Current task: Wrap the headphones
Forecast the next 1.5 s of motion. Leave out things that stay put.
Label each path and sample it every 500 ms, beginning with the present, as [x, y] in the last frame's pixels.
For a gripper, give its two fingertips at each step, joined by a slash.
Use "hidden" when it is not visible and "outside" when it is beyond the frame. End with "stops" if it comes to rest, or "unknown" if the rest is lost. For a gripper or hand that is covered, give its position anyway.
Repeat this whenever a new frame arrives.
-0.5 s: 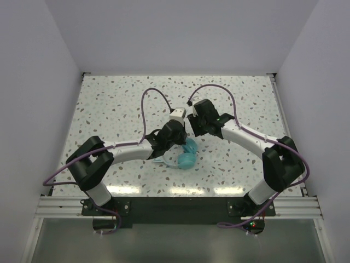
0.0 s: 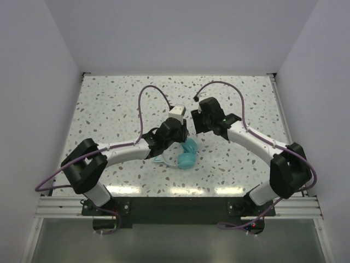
robot's left gripper: [183, 130]/[187, 131] [154, 116]/[172, 117] [132, 128]/[152, 129] [128, 132]/[148, 133]
robot's right gripper: [196, 127]/[205, 124] [199, 125]/[218, 121] [210, 134]/[229, 131] [211, 139]/[231, 137]

